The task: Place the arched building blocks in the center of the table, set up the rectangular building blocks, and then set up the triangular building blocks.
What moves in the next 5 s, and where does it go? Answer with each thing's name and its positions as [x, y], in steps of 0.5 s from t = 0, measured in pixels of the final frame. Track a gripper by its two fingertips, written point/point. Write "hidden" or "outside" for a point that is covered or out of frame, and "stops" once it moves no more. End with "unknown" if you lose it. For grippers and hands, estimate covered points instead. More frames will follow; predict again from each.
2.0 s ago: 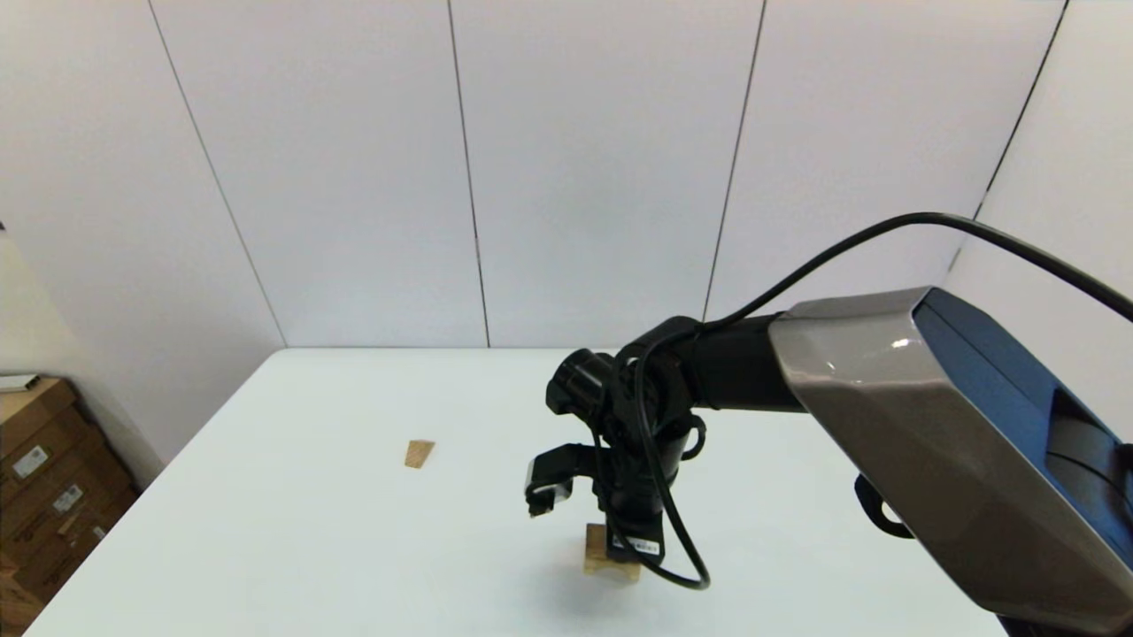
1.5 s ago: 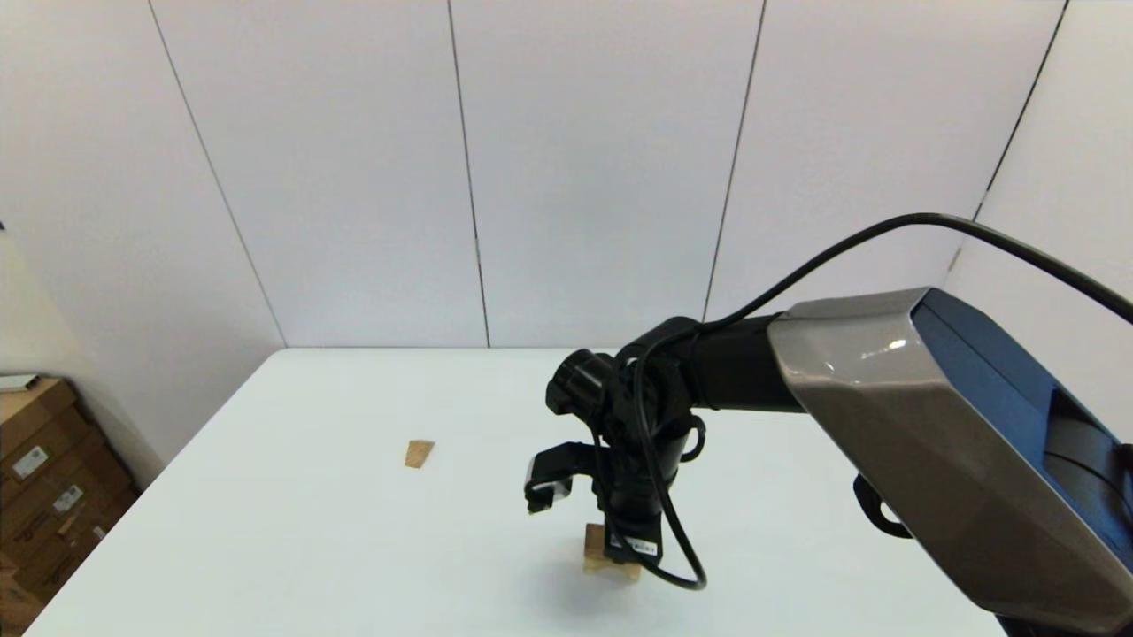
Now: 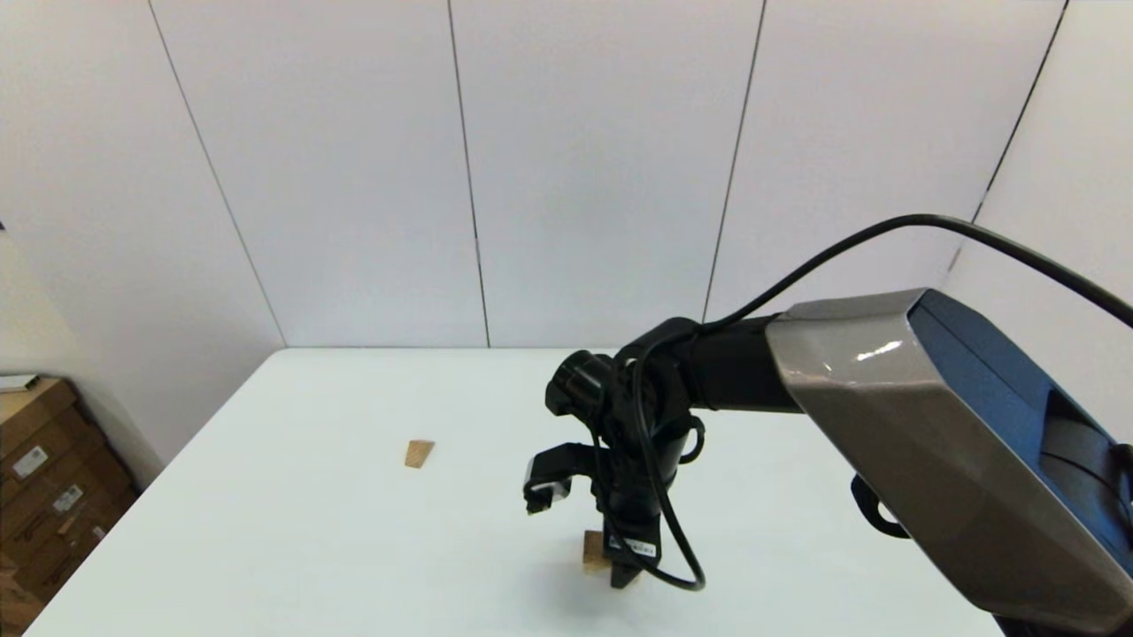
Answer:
robot's right gripper: [621, 579]/[623, 516] [631, 518]/[645, 442] [792, 521]/[802, 415] outside/[1089, 508] outside outside outside outside outside outside outside

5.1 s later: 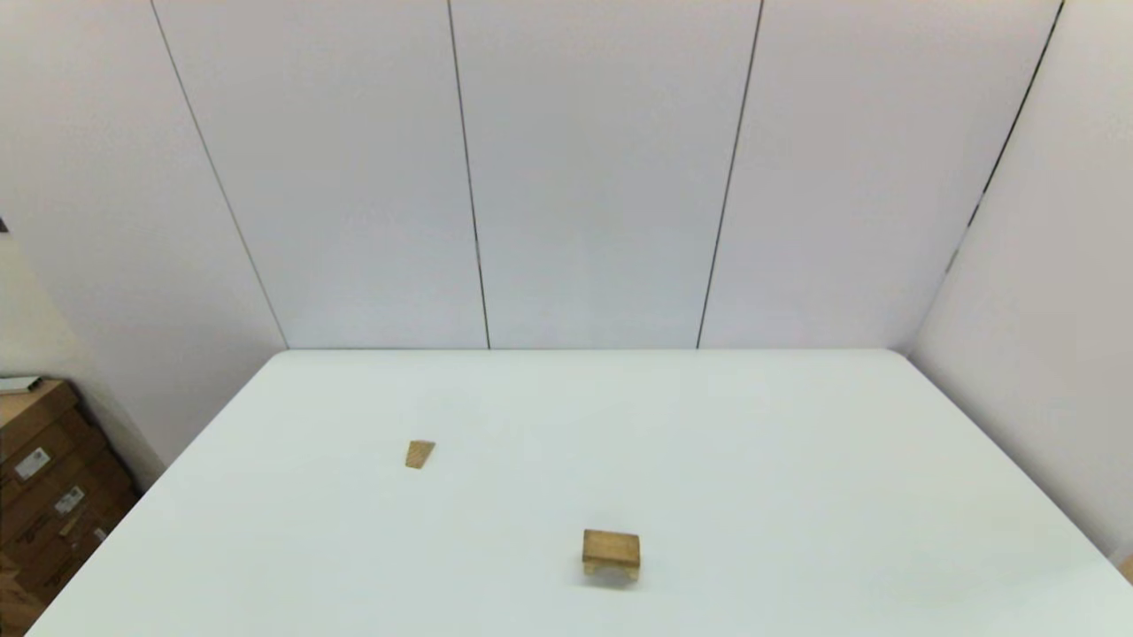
robot's left gripper: outside outside outside outside outside outside outside outside/[115, 582] [161, 439]/[260, 443] [263, 442]/[340, 447] [323, 454]/[391, 461]

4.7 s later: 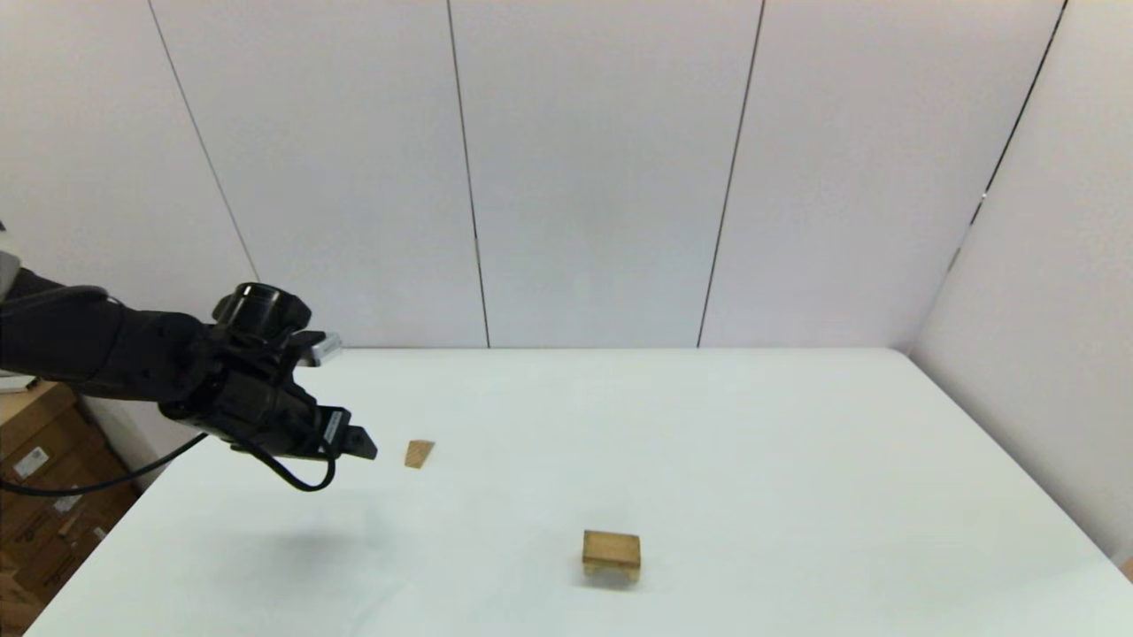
robot's left gripper: [295, 450]/[367, 456] [337, 451]/[403, 458] [362, 446]/[424, 453] [375, 445]/[435, 453] [381, 444]/[440, 451] [381, 441]/[440, 448] [380, 438]/[439, 445] [376, 438]/[436, 445] stops

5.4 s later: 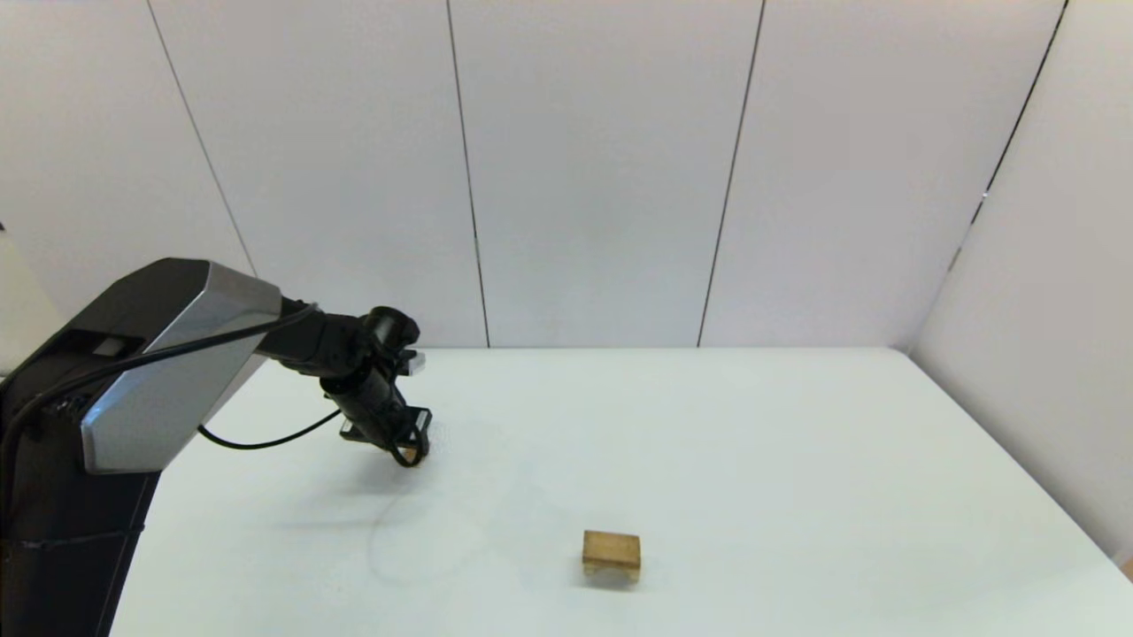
triangular wooden block: [413, 453] [406, 450] [398, 437] [437, 439] [476, 472] [515, 507] [537, 551] [576, 541] [600, 529] stops
robot's left gripper: [387, 449]/[422, 454] [397, 449]/[410, 450] [392, 440]/[405, 442] [423, 438]/[436, 444] [474, 448]/[483, 461] [508, 498]/[513, 516] [532, 545]/[533, 565] [570, 535]/[571, 556] [601, 519]/[601, 538] [604, 526]/[604, 545] [604, 529]/[604, 548]

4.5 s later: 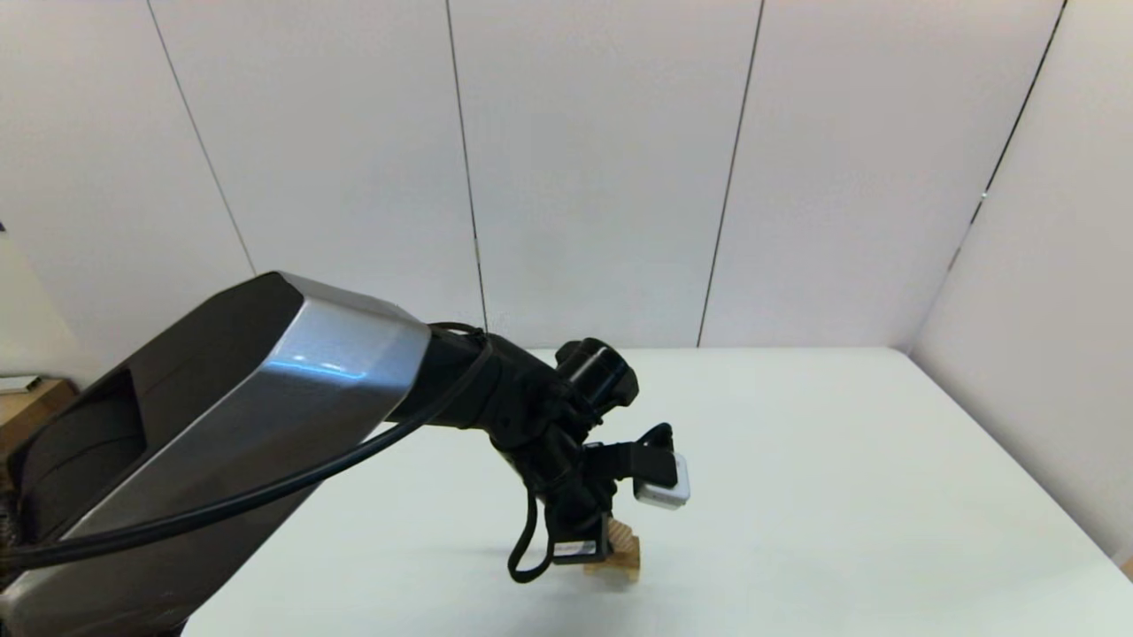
robot's left gripper: [604, 527]/[604, 546] [604, 529]/[604, 548] [607, 529]/[607, 548] [607, 530]/[607, 549] [605, 532]/[605, 551] [605, 532]/[605, 550] [607, 529]/[608, 548] [607, 510]/[607, 568] [580, 408]/[600, 477] [350, 235]/[415, 293] [12, 286]/[144, 343]

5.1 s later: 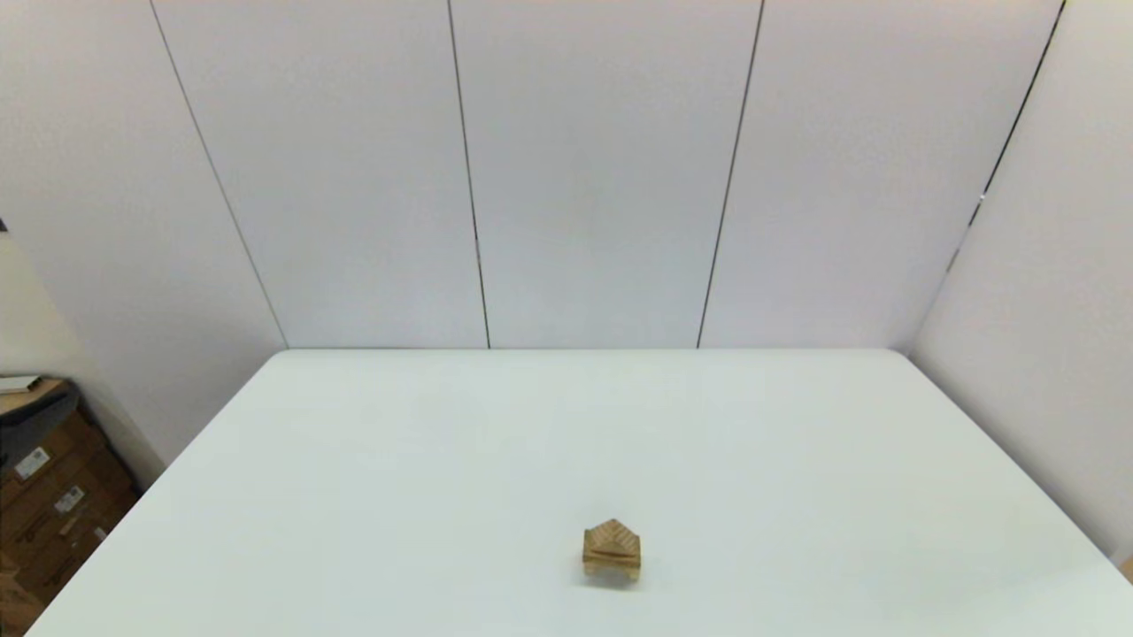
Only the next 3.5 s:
robot's left gripper: outside/[91, 387] outside outside outside outside stops

